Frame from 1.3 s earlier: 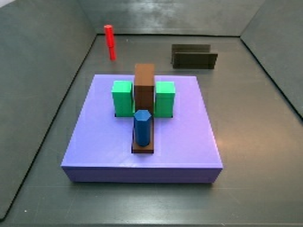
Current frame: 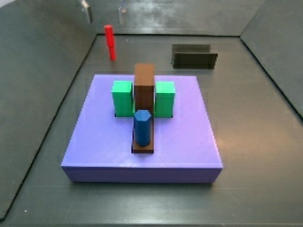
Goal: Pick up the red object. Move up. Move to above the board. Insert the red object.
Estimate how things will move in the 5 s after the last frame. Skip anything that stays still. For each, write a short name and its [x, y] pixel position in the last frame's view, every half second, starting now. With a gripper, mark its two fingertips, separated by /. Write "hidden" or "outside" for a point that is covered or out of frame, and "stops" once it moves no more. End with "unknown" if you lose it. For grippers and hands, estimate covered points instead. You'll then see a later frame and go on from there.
red peg: [110, 43] [110, 43] [110, 43] [108, 41] [105, 40] [104, 40] [105, 38] hidden hidden hidden hidden
gripper: [119, 23]/[90, 23] [117, 33]/[90, 32] [117, 39]/[90, 38] [109, 38]/[97, 38] [110, 35]/[98, 35] [110, 36]/[98, 36] [110, 38]/[98, 38] [109, 12]/[95, 12] outside outside outside

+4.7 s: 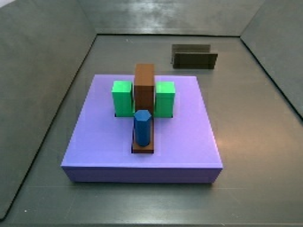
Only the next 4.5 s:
red peg: hidden hidden [146, 4] [152, 23] [151, 44] [149, 54] [147, 58] [146, 63] [145, 69] [144, 72]
gripper: outside outside outside [164, 11]/[141, 11] [161, 40]/[140, 40] [158, 50]/[139, 50] [157, 55]/[138, 53] [155, 55]/[136, 54] [154, 63]/[135, 61] [154, 68]/[135, 66]

